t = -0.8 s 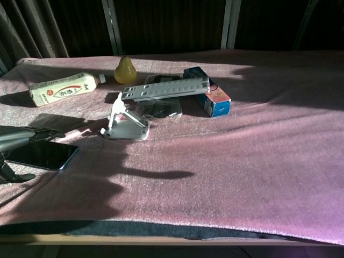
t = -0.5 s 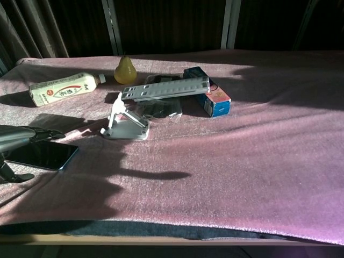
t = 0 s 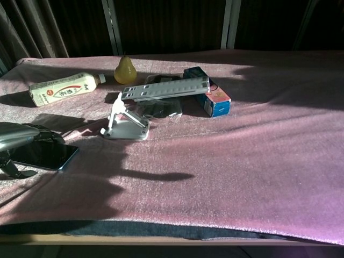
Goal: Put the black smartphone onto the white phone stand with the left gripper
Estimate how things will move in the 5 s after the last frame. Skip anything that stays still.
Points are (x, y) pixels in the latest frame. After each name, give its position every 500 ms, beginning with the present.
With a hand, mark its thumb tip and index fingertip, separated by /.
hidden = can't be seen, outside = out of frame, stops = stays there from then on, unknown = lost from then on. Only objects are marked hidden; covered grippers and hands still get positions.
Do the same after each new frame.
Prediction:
black smartphone with blue back: (42, 154) (41, 154) (37, 156) (38, 153) (43, 127) (60, 100) (92, 78) (110, 84) (114, 93) (113, 101) (114, 101)
left robot hand: (37, 173)/(64, 141) (40, 169)/(66, 144) (34, 171)/(63, 145) (36, 170)/(62, 143) (43, 140)/(62, 111) (61, 109)/(74, 81) (91, 84)/(105, 58) (109, 89)/(121, 65) (114, 96)/(122, 72) (113, 104)/(120, 78) (112, 106)/(121, 71)

